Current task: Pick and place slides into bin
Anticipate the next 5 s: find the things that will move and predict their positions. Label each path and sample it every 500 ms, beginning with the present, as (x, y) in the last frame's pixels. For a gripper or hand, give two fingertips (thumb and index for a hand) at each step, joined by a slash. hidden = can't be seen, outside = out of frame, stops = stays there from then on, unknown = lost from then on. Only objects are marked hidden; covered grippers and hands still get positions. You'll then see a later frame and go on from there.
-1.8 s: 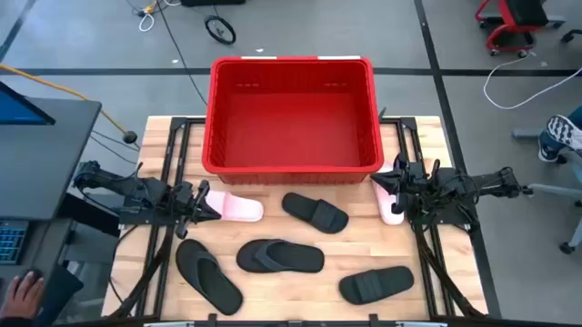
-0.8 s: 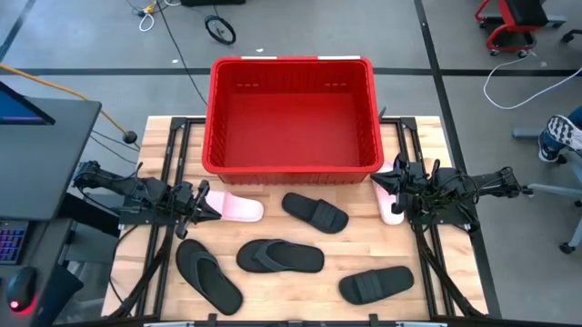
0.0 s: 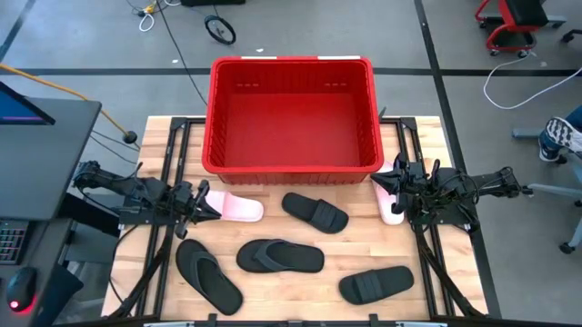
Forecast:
pink slide: (388, 193) (388, 193) (388, 193) (388, 193) (388, 193) (388, 193) (388, 193) (388, 193) (389, 192) (390, 203) (364, 227)
robot's left gripper: (221, 216)/(220, 218) (211, 203)/(211, 204) (196, 182)/(195, 182) (179, 163)/(179, 164) (232, 194)/(232, 194) (235, 196)/(235, 196) stops
robot's right gripper: (370, 176)/(370, 175) (370, 176)/(371, 175) (372, 173)/(372, 173) (379, 182)/(379, 181) (345, 249)/(345, 248) (352, 271)/(351, 271) (386, 259)/(386, 255) (389, 242)/(391, 229) (391, 232)/(394, 220) (395, 227)/(395, 226) (379, 259)/(379, 258)

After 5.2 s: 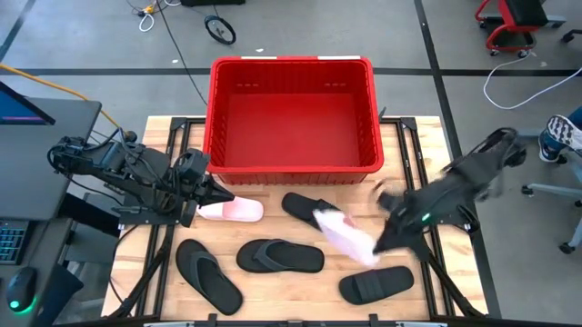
pink slide: (346, 237) (344, 145) (341, 99) (338, 118) (343, 120) stops
robot's left gripper: (234, 198)/(234, 199) (234, 198)/(234, 198) (234, 197)/(234, 197) (235, 196)/(235, 197) (235, 196)/(234, 197) (235, 196)/(234, 197) (236, 197)/(236, 198) (223, 226)/(228, 229) (216, 217)/(225, 220) (214, 206)/(224, 209) (217, 209)/(218, 210)
robot's right gripper: (373, 249)/(373, 249) (358, 126)/(358, 126) (337, 128)/(338, 127) (339, 136)/(339, 136) (346, 134)/(348, 131) (346, 137)/(352, 129) (345, 133)/(353, 125) (349, 166)/(348, 154) (342, 193)/(339, 179) (337, 196)/(334, 183) (338, 196)/(335, 183)

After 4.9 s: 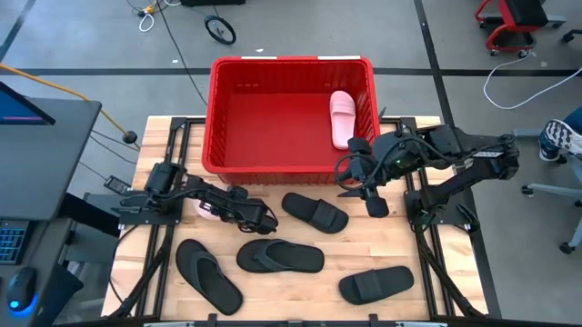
pink slide: (228, 206) (246, 257) (292, 219) (304, 140) (313, 112) (321, 120) (314, 118) stops
black flip-flop: (280, 256) (291, 282) (294, 290) stops
human hand: outside outside outside (287, 322)/(278, 316) (293, 313)/(286, 304) (300, 304)/(296, 292) (296, 298)/(290, 285) (312, 312)/(307, 300) outside outside outside
robot's left gripper: (215, 207)/(220, 209) (235, 240)/(235, 241) (286, 194)/(286, 195) (298, 97)/(298, 98) (308, 102)/(308, 102) (315, 110)/(316, 112) (308, 103)/(312, 109) (324, 104)/(327, 114) (311, 65)/(317, 75) (289, 98)/(296, 107) (288, 113)/(292, 122)
robot's right gripper: (338, 196)/(335, 183) (342, 197)/(338, 184) (347, 207)/(344, 195) (356, 229)/(355, 216) (354, 222)/(355, 209) (354, 221)/(354, 207) (355, 220)/(355, 207) (355, 221)/(356, 207) (363, 232)/(364, 220) (382, 281)/(388, 271) (382, 308)/(392, 302)

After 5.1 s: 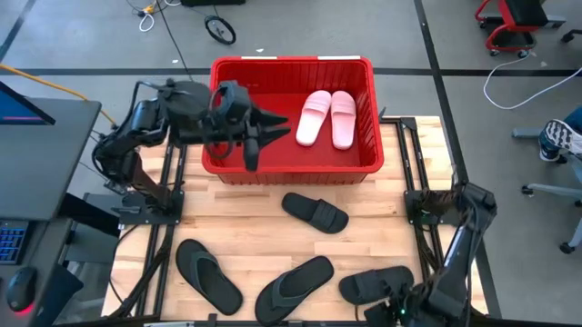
black slide: (376, 285) (376, 285) (371, 285) (366, 278) (367, 233) (356, 140) (303, 116) (280, 114) (297, 122) (311, 109) (315, 90)
robot's left gripper: (286, 118)/(289, 127) (284, 134)/(285, 143) (284, 136)/(285, 145) (283, 136)/(284, 145) (280, 132)/(281, 140) (279, 112)/(281, 119) (278, 94)/(279, 100) (274, 84)/(277, 91) (258, 74)/(261, 79) (254, 76)/(256, 80) (260, 85)/(270, 92)
robot's right gripper: (380, 314)/(390, 308) (373, 294)/(384, 290) (364, 291)/(372, 287) (361, 282)/(361, 281) (367, 236)/(367, 236) (357, 146)/(357, 146) (293, 118)/(293, 118) (258, 120)/(258, 120) (292, 141)/(292, 141) (309, 119)/(309, 118) (313, 92)/(313, 92)

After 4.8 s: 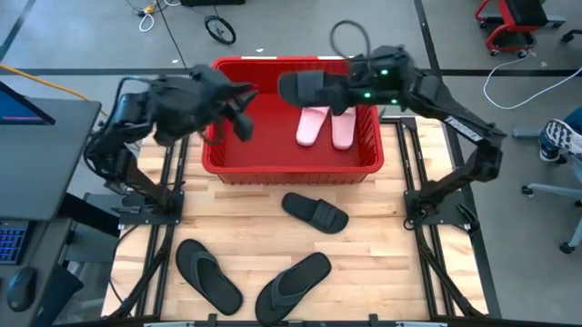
black slide: (318, 89) (311, 91) (310, 87) (309, 83) (271, 86) (258, 97) (256, 106) (254, 109) stops
human hand: outside outside outside outside outside outside (206, 296)/(208, 282) (207, 291)/(205, 276) (219, 298)/(214, 284) (235, 315)/(230, 302) outside
robot's left gripper: (251, 85)/(257, 90) (283, 98)/(293, 109) (295, 95)/(302, 104) (298, 97)/(298, 98) (266, 96)/(267, 96) (248, 103)/(248, 104) (249, 112)/(250, 114) (241, 101)/(244, 110) (244, 93)/(247, 106) (262, 106)/(262, 112) (259, 120)/(260, 123)
robot's right gripper: (317, 91)/(317, 91) (311, 94)/(311, 94) (310, 91)/(310, 91) (311, 88)/(312, 87) (323, 104)/(329, 97) (323, 106)/(330, 99) (323, 106)/(330, 99) (323, 107)/(330, 99) (325, 109)/(331, 102) (333, 142)/(337, 136) (337, 222)/(340, 215)

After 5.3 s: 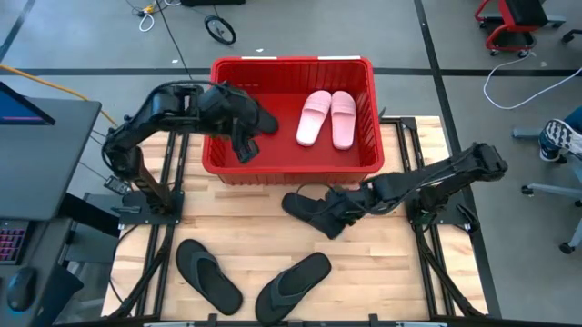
black slide: (315, 213) (315, 213) (313, 210) (309, 205) (290, 199) (277, 198) (293, 211) (328, 208) (341, 203) stops
robot's left gripper: (256, 128)/(259, 133) (259, 143)/(262, 148) (259, 143)/(262, 148) (260, 143)/(262, 147) (260, 143)/(262, 147) (260, 143)/(262, 147) (260, 144)/(262, 147) (262, 143)/(263, 146) (272, 134)/(274, 142) (280, 138)/(284, 151) (281, 142)/(285, 154)
robot's right gripper: (325, 228)/(332, 223) (322, 226)/(330, 225) (323, 222)/(333, 221) (317, 210)/(325, 211) (300, 201)/(306, 201) (291, 198)/(292, 198) (299, 216)/(299, 216) (340, 185)/(340, 185) (354, 195)/(354, 195) (340, 214)/(339, 204) (334, 198)/(334, 186)

